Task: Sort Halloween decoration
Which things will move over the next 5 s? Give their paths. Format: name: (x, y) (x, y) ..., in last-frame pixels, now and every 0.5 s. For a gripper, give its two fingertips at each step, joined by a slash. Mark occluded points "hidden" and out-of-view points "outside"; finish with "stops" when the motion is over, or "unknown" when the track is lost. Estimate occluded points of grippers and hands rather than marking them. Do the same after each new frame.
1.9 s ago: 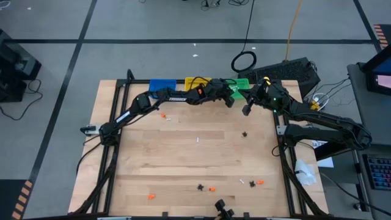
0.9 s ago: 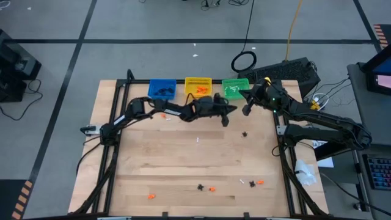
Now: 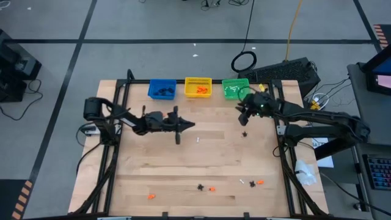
black toy spider: (244, 134) hidden hidden hidden (231, 128) (214, 121) (190, 104) (174, 94) (167, 91) stops
robot's left gripper: (195, 124)/(195, 124) (186, 127)/(186, 127) (186, 128)/(186, 128) (186, 128)/(186, 128) (178, 124)/(178, 124) (171, 120)/(171, 120) (169, 119)/(169, 119) (170, 121)/(170, 121) (170, 123)/(170, 123) stops
robot's right gripper: (235, 107)/(237, 104) (243, 129)/(246, 125) (244, 137)/(247, 131) (244, 133)/(245, 130) (239, 130)/(239, 129) (213, 120)/(213, 119) (189, 105)/(189, 105) (176, 91)/(176, 90) (172, 93)/(173, 92) (169, 90)/(172, 86) (169, 93)/(169, 93)

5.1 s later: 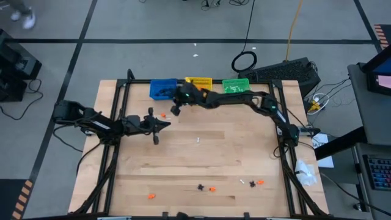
orange toy pumpkin: (163, 115) hidden hidden hidden hidden hidden hidden hidden hidden hidden (191, 87)
robot's left gripper: (171, 124)/(171, 124) (173, 124)/(173, 124) (162, 114)/(162, 116) (163, 110)/(162, 117) (162, 116)/(162, 118) (173, 109)/(173, 109) (190, 89)/(190, 89) (192, 87)/(192, 88) (191, 82)/(192, 85) (198, 110)/(198, 110) (197, 153)/(197, 153)
robot's right gripper: (170, 96)/(170, 95) (201, 97)/(201, 97) (220, 95)/(220, 95) (220, 95)/(220, 95) (220, 95)/(220, 95) (220, 95)/(220, 95) (220, 95)/(220, 95) (220, 95)/(220, 95) (220, 95)/(220, 95) (222, 100)/(222, 100) (222, 99)/(222, 99)

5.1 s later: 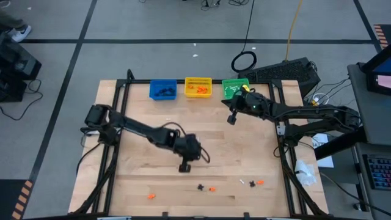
robot's left gripper: (198, 158)/(198, 159) (199, 180)/(198, 185) (201, 182)/(201, 189) (201, 180)/(199, 188) (200, 179)/(199, 185) (200, 173)/(200, 173) (186, 119)/(186, 119) (160, 88)/(161, 89) (161, 88)/(163, 90) (168, 88)/(169, 89) (177, 103)/(177, 103)
robot's right gripper: (222, 101)/(222, 101) (228, 111)/(228, 111) (232, 111)/(232, 111) (232, 111)/(232, 111) (232, 111)/(232, 111) (232, 111)/(232, 111) (232, 110)/(232, 110) (232, 106)/(232, 106) (232, 106)/(232, 106) (232, 108)/(232, 108) (234, 122)/(234, 122)

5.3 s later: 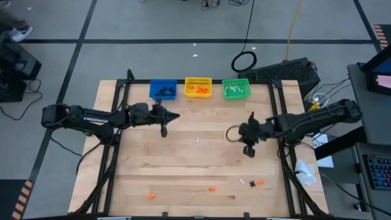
white toy bone: (242, 182) hidden hidden hidden hidden hidden hidden (232, 161) hidden hidden hidden
robot's right gripper: (238, 140)/(238, 140) (250, 171)/(251, 167) (243, 185)/(246, 179) (241, 182)/(244, 177) (239, 177)/(240, 174) (240, 172)/(240, 171) (233, 160)/(233, 159) (234, 132)/(234, 132) (233, 156)/(236, 153) (231, 161)/(234, 159) (231, 159)/(231, 159)

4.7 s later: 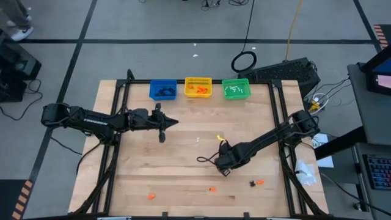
orange toy pumpkin: (151, 196) (151, 196) (151, 196) (151, 196) (151, 196) (151, 196) (151, 196) (151, 192) (152, 188) hidden hidden
robot's left gripper: (178, 121)/(178, 122) (178, 121)/(178, 122) (178, 121)/(178, 122) (178, 122)/(178, 122) (177, 128)/(177, 128) (159, 160)/(159, 160) (148, 190)/(148, 192) (151, 194)/(150, 203) (149, 191)/(149, 192) (154, 170)/(155, 171) (179, 126)/(179, 126)
robot's right gripper: (231, 160)/(233, 158) (229, 155)/(229, 155) (232, 113)/(232, 113) (236, 88)/(236, 88) (234, 88)/(237, 86) (229, 83)/(229, 83) (223, 90)/(223, 90) stops

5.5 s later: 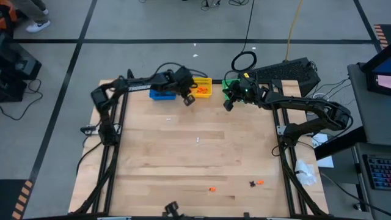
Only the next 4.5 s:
robot's left gripper: (189, 92)/(189, 92) (194, 86)/(195, 87) (194, 85)/(196, 88) (200, 89)/(200, 89) (190, 112)/(190, 112) (189, 123)/(189, 123) (189, 125)/(189, 125) (188, 124)/(188, 124) (186, 122)/(186, 122) (183, 123)/(183, 123)
robot's right gripper: (223, 90)/(223, 90) (223, 90)/(223, 90) (223, 91)/(223, 91) (221, 93)/(221, 93) (230, 120)/(230, 120) (246, 162)/(247, 158) (251, 183)/(253, 174) (254, 185)/(254, 176) (255, 179)/(255, 173) (249, 176)/(249, 175)

